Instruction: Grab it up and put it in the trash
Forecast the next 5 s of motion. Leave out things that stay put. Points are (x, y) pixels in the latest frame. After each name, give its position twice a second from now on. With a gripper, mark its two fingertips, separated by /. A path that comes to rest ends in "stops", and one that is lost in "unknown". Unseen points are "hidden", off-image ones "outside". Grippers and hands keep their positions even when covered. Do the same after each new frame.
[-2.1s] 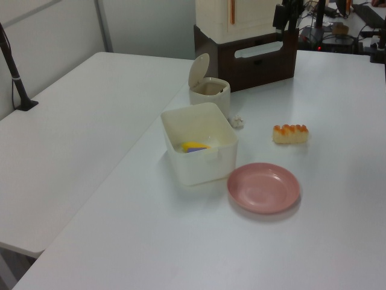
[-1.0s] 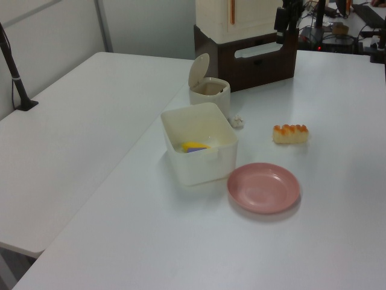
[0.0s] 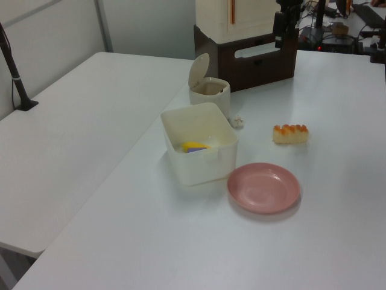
gripper: (289, 38)/(279, 47) (289, 38)/(278, 48) (288, 38)/(277, 48) (281, 45)/(271, 56) (262, 68)/(249, 82) (258, 83)/(246, 99) (257, 102)/(247, 119) (251, 107)/(241, 124) (242, 104)/(231, 119) (243, 111)/(234, 127) (240, 121)/(237, 126)

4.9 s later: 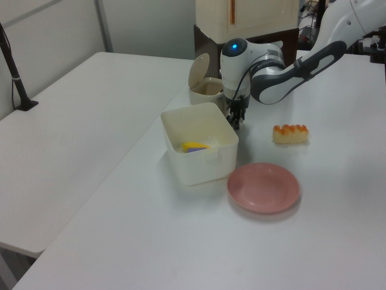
crumpled white paper: (236, 122) (238, 119) (249, 104) (250, 79) (234, 67) (224, 72) (218, 79) hidden hidden hidden hidden
gripper: (242, 118)/(236, 127) (239, 120)/(238, 123) (252, 104)/(251, 106) (253, 78)/(252, 80) (236, 67)/(234, 68) (224, 71)/(222, 73) (220, 80)/(218, 81) (222, 81)/(217, 84) (228, 74)/(211, 85) (238, 67)/(225, 80) (261, 49)/(252, 61)

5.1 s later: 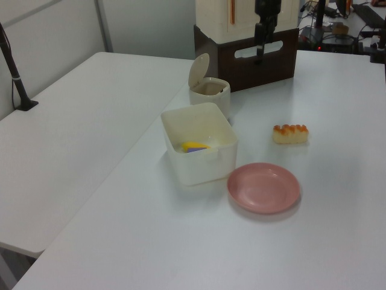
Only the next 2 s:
gripper: (268, 43)/(260, 55) (275, 37)/(265, 46) (277, 30)/(265, 38) (282, 26)/(270, 35) (285, 30)/(273, 39)

